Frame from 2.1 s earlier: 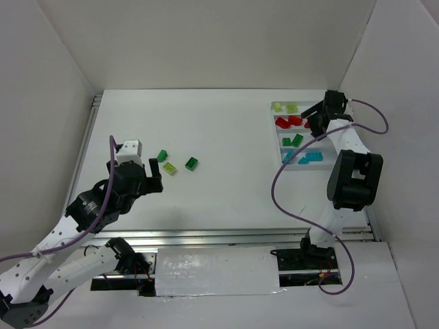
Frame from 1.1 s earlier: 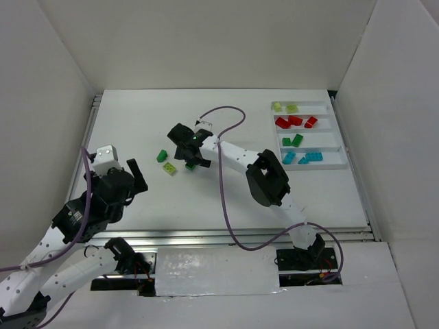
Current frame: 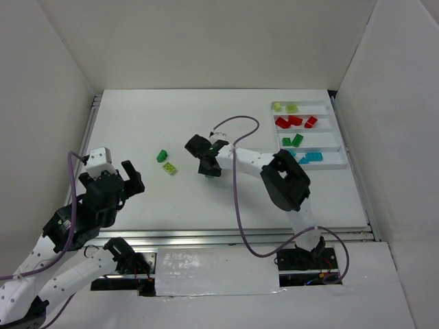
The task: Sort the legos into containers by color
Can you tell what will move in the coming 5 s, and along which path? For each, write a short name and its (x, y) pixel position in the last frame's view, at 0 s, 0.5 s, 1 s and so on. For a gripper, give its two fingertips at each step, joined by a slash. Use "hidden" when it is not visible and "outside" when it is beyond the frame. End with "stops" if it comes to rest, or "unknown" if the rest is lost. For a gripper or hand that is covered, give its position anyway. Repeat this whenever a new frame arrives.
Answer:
dark green square lego brick: (209, 172) (293, 136) (299, 136) (304, 136) (308, 136) stops
robot's left gripper: (112, 180)/(138, 173) (113, 179)/(139, 172) (115, 179)/(142, 173) (117, 179)/(144, 173) (122, 179)/(147, 170) (140, 165)/(161, 157) (149, 155)/(168, 149) (150, 157)/(167, 152) (151, 160)/(165, 156) (152, 159)/(160, 156) (149, 155)/(158, 152)
robot's right gripper: (208, 171)/(215, 172) (290, 134)/(296, 139) (311, 137)/(316, 142) (307, 129)/(317, 139) (278, 126)/(295, 138) (238, 160)/(256, 166) (234, 164)/(251, 168) (234, 166)/(251, 169) stops

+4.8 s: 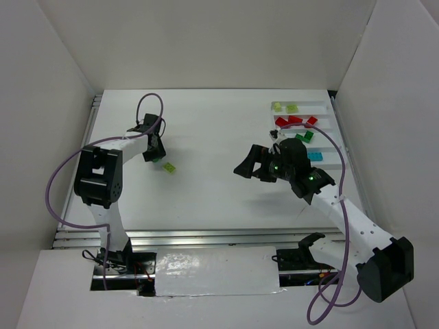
green rounded lego brick: (156, 156) (165, 138) (194, 147) (213, 162) (224, 163) (257, 144) (300, 129) (325, 130) (318, 135) (318, 136) hidden
robot's left gripper: (151, 159)/(159, 156) (147, 134)/(156, 130) (196, 153)/(204, 158) (214, 167)/(220, 175) (209, 161)/(222, 175) (178, 150)/(202, 157) (148, 172)/(173, 177) (151, 177)/(176, 182) (152, 177)/(176, 182) (146, 175)/(171, 178) (158, 174)/(181, 170)
robot's right gripper: (235, 170)/(251, 173) (232, 165)/(247, 169) (220, 152)/(233, 157) (211, 162)/(221, 165) (213, 164)/(219, 166) (255, 139)/(260, 143) (306, 128)/(311, 134) (326, 126)/(330, 132) (321, 126)/(329, 137) (308, 114)/(320, 128) (255, 136)/(271, 145)

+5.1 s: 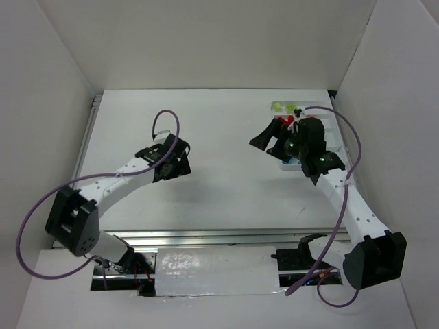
lime green lego brick: hidden (169, 168) (169, 168) (173, 171) (207, 167) (218, 171) (219, 171) (233, 157) (273, 124) (301, 104) (303, 108)
robot's left gripper: (160, 176)/(183, 170) (159, 174)/(175, 162) (162, 171)/(170, 164) (170, 172)/(176, 166) (208, 166)/(214, 160) (218, 169)/(224, 164) (216, 174)/(231, 160) (204, 163)/(221, 148) (150, 151)/(170, 139) (136, 182)/(161, 180) (139, 180)/(164, 180)
robot's right gripper: (251, 142)/(266, 150) (247, 158)/(261, 163) (246, 161)/(260, 165) (232, 178)/(245, 182) (218, 178)/(228, 179) (220, 169)/(224, 169) (218, 169)/(221, 169) (225, 163)/(228, 164) (280, 114)/(282, 117) (307, 96)/(308, 99) (305, 100)/(309, 109)

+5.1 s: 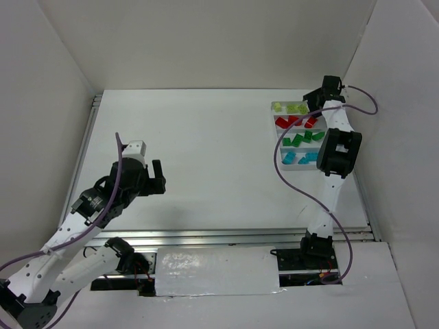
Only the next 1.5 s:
robot's left gripper: (139, 180)/(164, 179) (127, 175)/(152, 169) (96, 149)/(122, 137) (67, 176)/(96, 162)
robot's right gripper: (305, 101)/(310, 112) (309, 82)/(321, 100) (303, 128)/(326, 135) (319, 177)/(344, 177)

